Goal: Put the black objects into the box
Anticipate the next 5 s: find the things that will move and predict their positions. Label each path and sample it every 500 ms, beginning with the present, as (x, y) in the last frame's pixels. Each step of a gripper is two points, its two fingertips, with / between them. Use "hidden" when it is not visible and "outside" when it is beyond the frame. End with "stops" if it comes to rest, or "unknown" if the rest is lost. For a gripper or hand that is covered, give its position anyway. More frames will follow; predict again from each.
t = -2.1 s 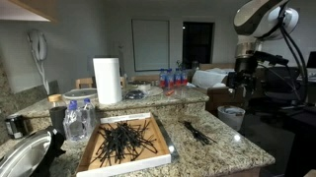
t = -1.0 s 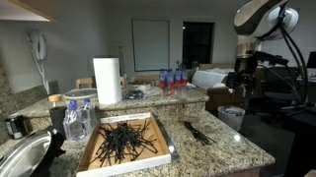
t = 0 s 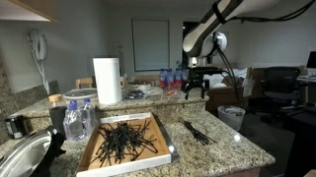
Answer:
gripper: (202, 98)/(187, 99) (202, 101)/(187, 103) (198, 117)/(183, 119) (200, 128)/(186, 131) (200, 130)/(187, 135) (199, 129)/(186, 133) (198, 128)/(187, 131) (193, 129)/(188, 131) (190, 130)/(189, 131) stops

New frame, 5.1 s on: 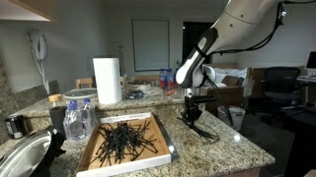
bundle of black zip ties: (196, 129) (189, 122) (179, 113) (157, 107) (141, 117) (132, 127) (130, 132) stops
gripper: (192, 128)/(191, 128) (191, 124)/(190, 124) (174, 112)/(173, 113) (156, 107)/(155, 108) (139, 119)/(138, 120) (127, 122)/(126, 123) (126, 114)/(119, 118) (140, 107)/(127, 114) (144, 109)/(130, 114) (162, 109)/(147, 113) (201, 108)/(187, 110)

